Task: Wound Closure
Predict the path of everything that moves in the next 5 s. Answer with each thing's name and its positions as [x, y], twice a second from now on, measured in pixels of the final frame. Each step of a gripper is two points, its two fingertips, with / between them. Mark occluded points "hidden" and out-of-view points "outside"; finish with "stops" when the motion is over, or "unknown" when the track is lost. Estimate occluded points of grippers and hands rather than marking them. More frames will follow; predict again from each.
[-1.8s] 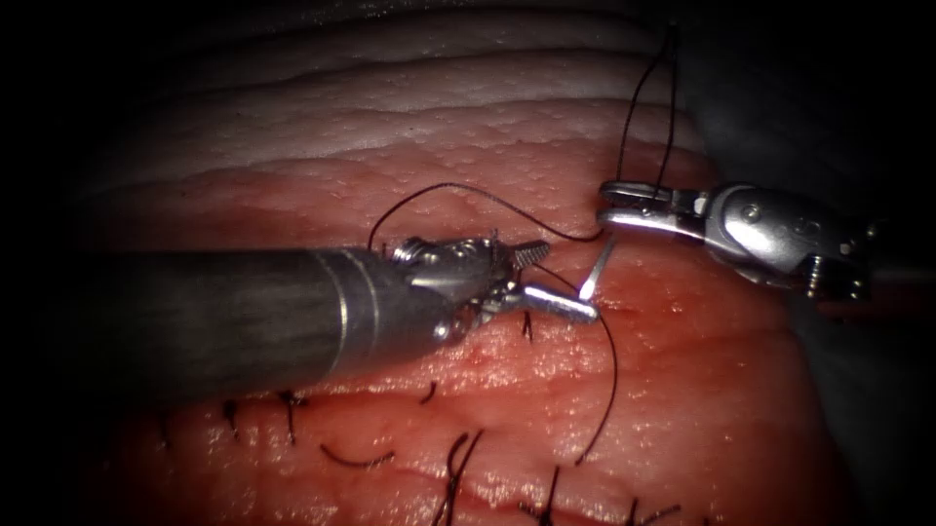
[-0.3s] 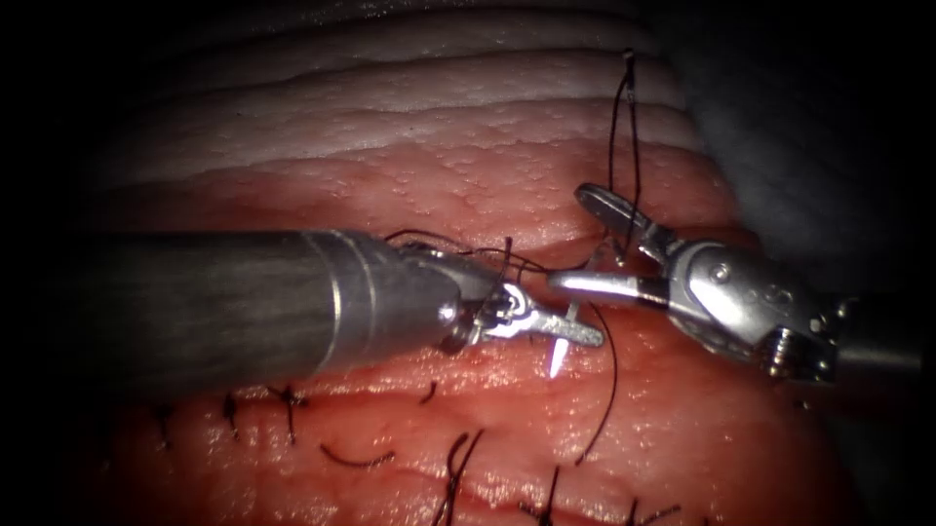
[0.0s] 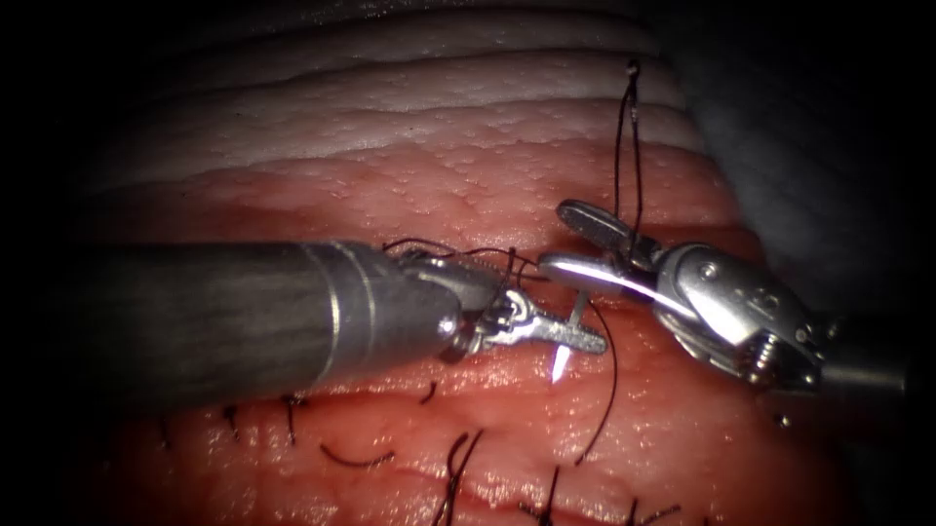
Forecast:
curved suture needle: [585, 308] [573, 311] [570, 310] [612, 268] [640, 248] [634, 236] [615, 227] [603, 224] [597, 225] [589, 304] [575, 351]
black suture thread: [544, 260] [537, 263] [532, 260] [535, 239] [536, 241] [530, 248] [526, 256] [523, 264] [522, 272] [516, 310] [515, 326]
left gripper: [601, 342]/[605, 348] [589, 343]/[594, 351] [585, 343]/[589, 349] [548, 316]/[563, 410] [581, 340]/[592, 420] [604, 366]/[608, 390] [578, 364]/[581, 382] [567, 366]/[570, 384] [566, 370]/[569, 394] [556, 361]/[562, 396] [546, 364]/[550, 397]
right gripper: [560, 207]/[540, 262] [554, 215]/[538, 263] [547, 231]/[538, 263] [590, 194]/[583, 219] [614, 185]/[610, 208] [607, 181]/[604, 203] [589, 176]/[585, 200] [579, 176]/[573, 201] [573, 180]/[566, 205] [570, 245]/[563, 270] [554, 302]/[548, 321]

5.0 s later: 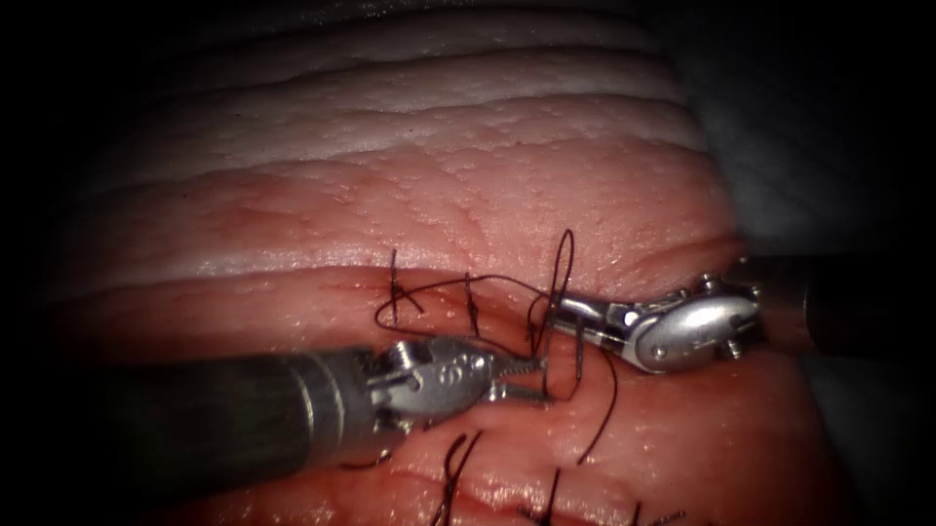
curved suture needle: [575, 351] [565, 358] [562, 355] [581, 372] [582, 372] [580, 356] [578, 350] [567, 362] [547, 375] [582, 367] [610, 331]
black suture thread: [515, 326] [512, 326] [512, 326] [528, 336] [533, 330] [530, 327] [528, 326] [524, 332] [535, 334] [567, 318] [580, 301]
left gripper: [546, 364]/[550, 397] [538, 367]/[547, 401] [539, 370]/[546, 402] [536, 370]/[544, 404] [541, 373]/[546, 408] [539, 377]/[546, 409] [540, 378]/[545, 409] [536, 379]/[544, 411] [533, 384]/[540, 418] [523, 393]/[529, 425] [537, 386]/[541, 419]
right gripper: [554, 302]/[548, 321] [541, 311]/[535, 332] [538, 317]/[529, 339] [560, 335]/[555, 356] [569, 339]/[562, 358] [560, 325]/[552, 345] [552, 323]/[544, 344] [541, 340]/[536, 359] [538, 363]/[536, 378] [552, 351]/[553, 369] [568, 315]/[576, 336]

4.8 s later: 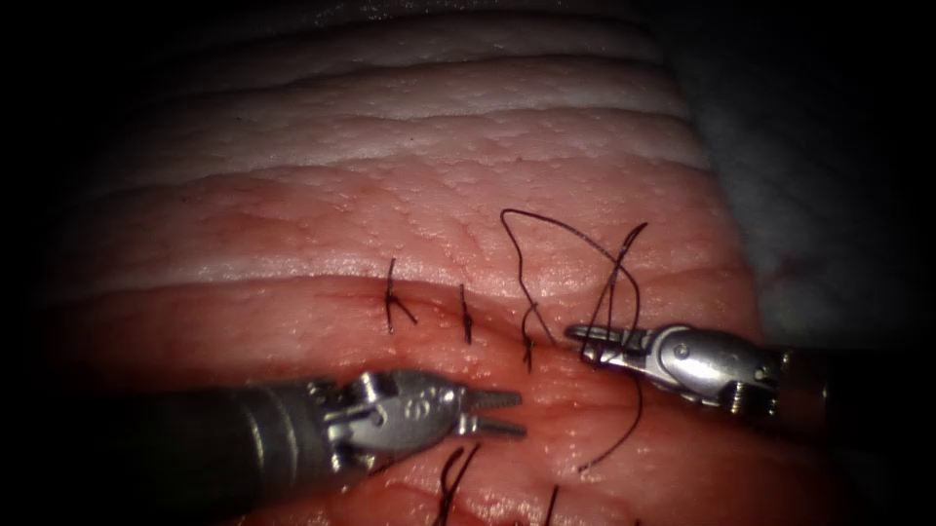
curved suture needle: [608, 348] [613, 306] [623, 272] [615, 263] [607, 254] [567, 285] [567, 313] [570, 333] [588, 297] [588, 294] [589, 306]
black suture thread: [581, 308] [580, 289] [584, 272] [595, 250] [605, 228] [538, 240] [521, 248] [500, 288] [506, 238] [515, 235] [516, 238]
left gripper: [521, 397]/[525, 431] [560, 369]/[565, 402] [589, 354]/[595, 386] [581, 362]/[586, 392] [572, 370]/[578, 397] [569, 376]/[573, 405] [562, 380]/[566, 411] [563, 380]/[567, 412] [562, 380]/[567, 413] [559, 381]/[565, 416] [577, 384]/[578, 422]
right gripper: [566, 332]/[578, 351] [571, 290]/[574, 313] [581, 250]/[578, 275] [585, 228]/[582, 254] [589, 206]/[586, 232] [538, 238]/[541, 262] [531, 275]/[540, 294] [531, 288]/[550, 336] [559, 207]/[569, 272] [554, 209]/[551, 226] [573, 216]/[578, 255]

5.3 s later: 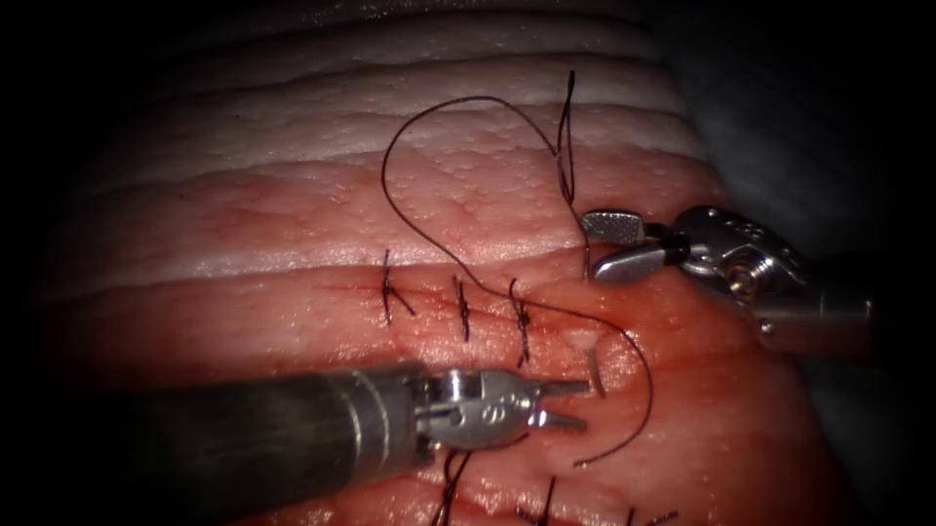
curved suture needle: [589, 314] [592, 316] [592, 327] [595, 341] [598, 354] [588, 341] [567, 397] [565, 446] [579, 452] stops
black suture thread: [516, 240] [528, 232] [543, 229] [554, 240] [566, 250] [561, 265] [558, 236] [526, 184] [457, 166] [438, 177] [439, 174]
left gripper: [588, 386]/[586, 425] [594, 348]/[592, 393] [619, 354]/[616, 377] [621, 365]/[618, 389] [624, 375]/[619, 401] [621, 379]/[618, 407] [599, 438]/[597, 464] [598, 486]/[595, 510] [614, 491]/[610, 513] stops
right gripper: [584, 221]/[594, 272] [624, 228]/[639, 276] [626, 243]/[641, 298] [637, 269]/[649, 315] [649, 296]/[656, 332] [646, 323]/[640, 366] [626, 272]/[615, 297] [513, 154]/[510, 163] [326, 111]/[323, 120] [276, 154]/[265, 175] [298, 153]/[266, 205]

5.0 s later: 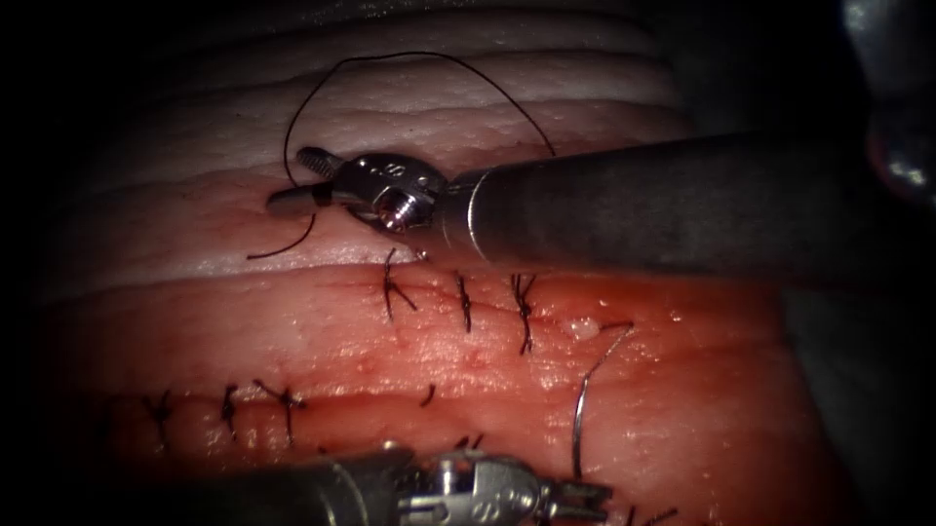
curved suture needle: [578, 454] [577, 427] [600, 333] [619, 254] [603, 292] [604, 304] [605, 316] [603, 327] [598, 337] [614, 328] [646, 298]
black suture thread: [439, 174] [439, 175] [446, 175] [453, 178] [453, 184] [453, 185] [453, 185] [453, 186] [453, 187] [455, 187] [464, 189]
left gripper: [611, 492]/[607, 516] [616, 454]/[612, 479] [641, 356]/[638, 382] [661, 278]/[658, 306] [645, 319]/[642, 346] [647, 331]/[644, 358] [649, 344]/[645, 370] [649, 356]/[644, 381] [643, 366]/[639, 389] [641, 358]/[636, 405] [608, 347]/[606, 397]
right gripper: [298, 153]/[266, 205] [371, 95]/[344, 157] [574, 170]/[561, 217] [727, 258]/[731, 276] [687, 276]/[714, 283] [647, 281]/[671, 286] [606, 286]/[628, 289] [580, 289]/[597, 291] [576, 289]/[582, 293] [586, 281]/[586, 287] [615, 244]/[615, 257]

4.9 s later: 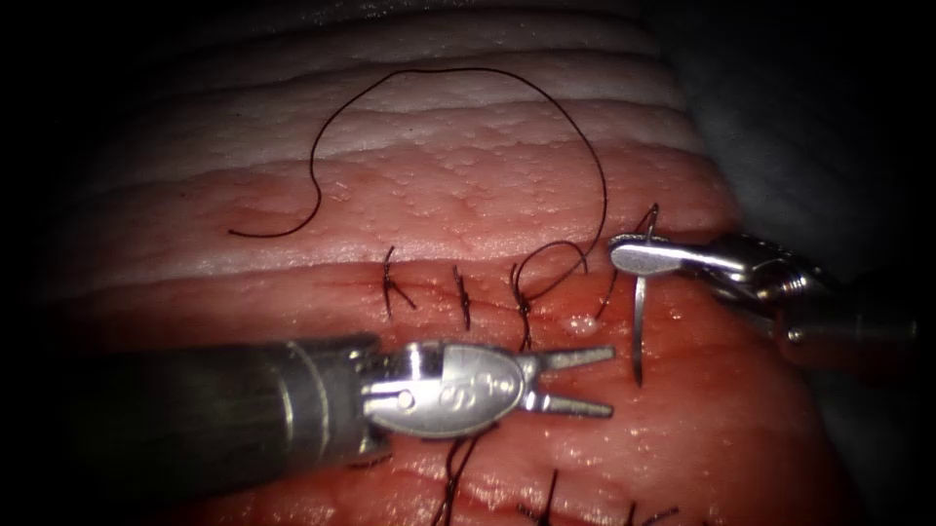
curved suture needle: [642, 295] [661, 310] [646, 328] [631, 333] [618, 287] [605, 270] [584, 270] [569, 307] [574, 300] [579, 293] [584, 286]
black suture thread: [462, 188] [471, 190] [466, 192] [460, 194] [450, 197] [445, 197] [436, 199] [433, 202] [436, 200] stops
left gripper: [613, 352]/[611, 412] [586, 326]/[585, 338] [581, 314]/[578, 325] [570, 309]/[566, 319] [549, 325]/[541, 340] [557, 321]/[535, 354] [556, 323]/[534, 357] [553, 326]/[532, 357] [560, 342]/[546, 382] [567, 359]/[560, 407] [575, 376]/[573, 432]
right gripper: [610, 244]/[610, 256] [636, 244]/[635, 264] [620, 256]/[620, 279] [606, 256]/[607, 281] [602, 215]/[601, 238] [598, 200]/[594, 225] [573, 206]/[567, 229] [559, 256]/[551, 278] [562, 251]/[556, 273] [565, 246]/[560, 269] [567, 241]/[565, 264]

